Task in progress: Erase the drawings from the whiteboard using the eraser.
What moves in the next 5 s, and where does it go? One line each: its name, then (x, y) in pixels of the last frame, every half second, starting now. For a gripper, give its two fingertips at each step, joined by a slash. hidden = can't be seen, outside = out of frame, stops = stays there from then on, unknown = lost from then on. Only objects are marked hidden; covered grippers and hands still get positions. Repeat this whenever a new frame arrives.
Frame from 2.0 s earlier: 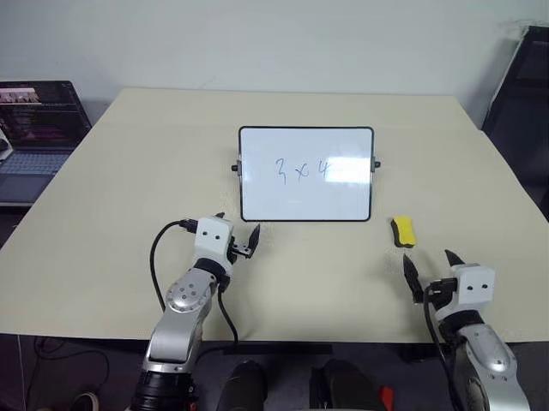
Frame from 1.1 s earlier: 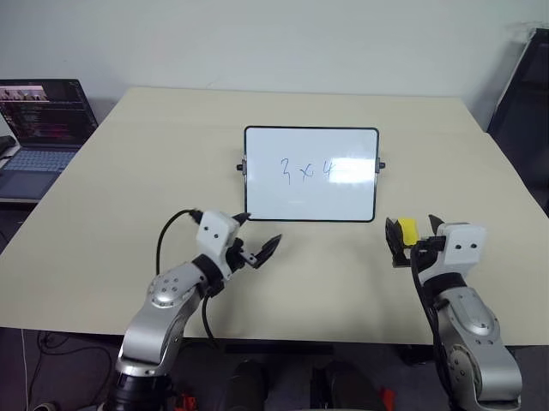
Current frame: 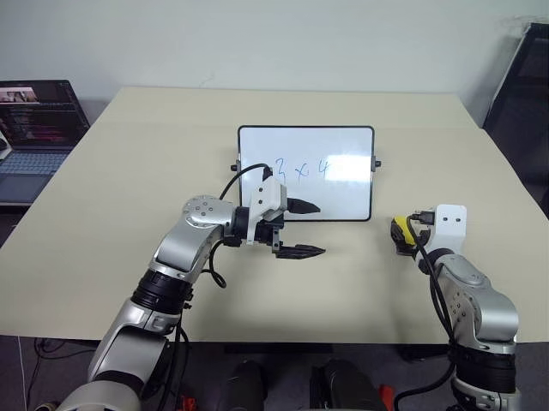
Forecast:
yellow and black eraser: (404, 232) (404, 232) (397, 215) (370, 184) (324, 166) (327, 164) (333, 162) (336, 160) (336, 170) (325, 163) (326, 175)
left gripper: (321, 210)/(326, 251) (322, 209)/(328, 249) (300, 197)/(314, 232) (278, 186)/(301, 214) (269, 180)/(295, 206) (269, 186)/(295, 214) (269, 187)/(296, 215) (269, 188)/(295, 217) (268, 191)/(294, 219) (266, 191)/(292, 219) (265, 190)/(290, 218)
right gripper: (392, 221)/(431, 215) (392, 221)/(417, 218) (382, 206)/(407, 204) (354, 180)/(377, 176) (314, 169)/(332, 158) (317, 168)/(334, 157) (325, 167)/(341, 155) (327, 165)/(343, 154) (328, 176)/(343, 163) (317, 169)/(332, 155) (317, 181)/(331, 166)

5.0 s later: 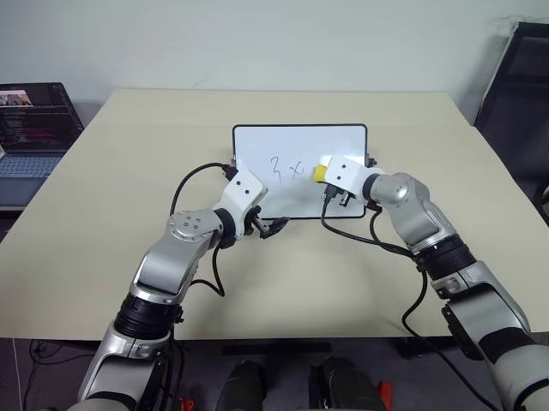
yellow and black eraser: (326, 176) (329, 174) (337, 191) (332, 191) (303, 167) (300, 164) (307, 166) (305, 178) (319, 176) (303, 168) (305, 166)
left gripper: (265, 190)/(290, 218) (244, 194)/(274, 215) (224, 186)/(258, 201) (223, 178)/(257, 193) (236, 176)/(265, 195) (244, 182)/(272, 203) (248, 182)/(277, 204) stops
right gripper: (317, 182)/(331, 167) (316, 175)/(334, 165) (320, 186)/(344, 183) (316, 188)/(338, 183) (292, 171)/(309, 159) (292, 170)/(306, 155) (299, 173)/(313, 157) (297, 185)/(308, 169) (311, 183)/(322, 166) (295, 176)/(306, 159) (297, 174)/(309, 157)

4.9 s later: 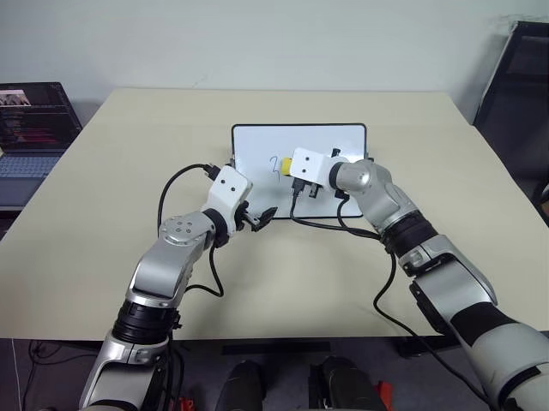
yellow and black eraser: (293, 168) (337, 162) (325, 165) (332, 204) (336, 218) (317, 200) (298, 182) (285, 161) (291, 165) (294, 180) (291, 183)
left gripper: (249, 184)/(278, 207) (249, 184)/(277, 207) (240, 187)/(268, 208) (220, 195)/(254, 210) (226, 177)/(261, 192) (231, 182)/(264, 198) (236, 186)/(266, 205) (240, 189)/(269, 210) stops
right gripper: (286, 176)/(297, 158) (329, 169)/(341, 152) (313, 168)/(332, 157) (315, 199)/(339, 199) (320, 212)/(343, 213) (303, 198)/(324, 194) (287, 184)/(305, 175) (277, 167)/(292, 153) (283, 171)/(296, 156) (287, 188)/(296, 171) (284, 191)/(293, 174)

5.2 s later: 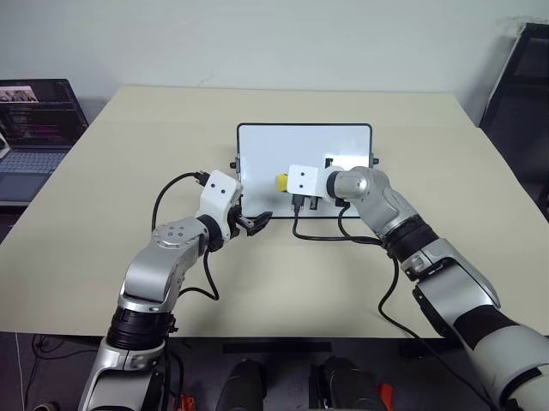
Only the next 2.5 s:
yellow and black eraser: (289, 183) (322, 172) (383, 205) (417, 230) (413, 229) (412, 229)
left gripper: (243, 190)/(273, 212) (253, 192)/(281, 215) (299, 200)/(316, 233) (341, 212)/(346, 252) (347, 213)/(352, 255) (277, 201)/(303, 227)
right gripper: (282, 191)/(291, 174) (308, 175)/(327, 163) (369, 200)/(392, 196) (405, 223)/(428, 219) (393, 226)/(433, 218) (383, 213)/(424, 205)

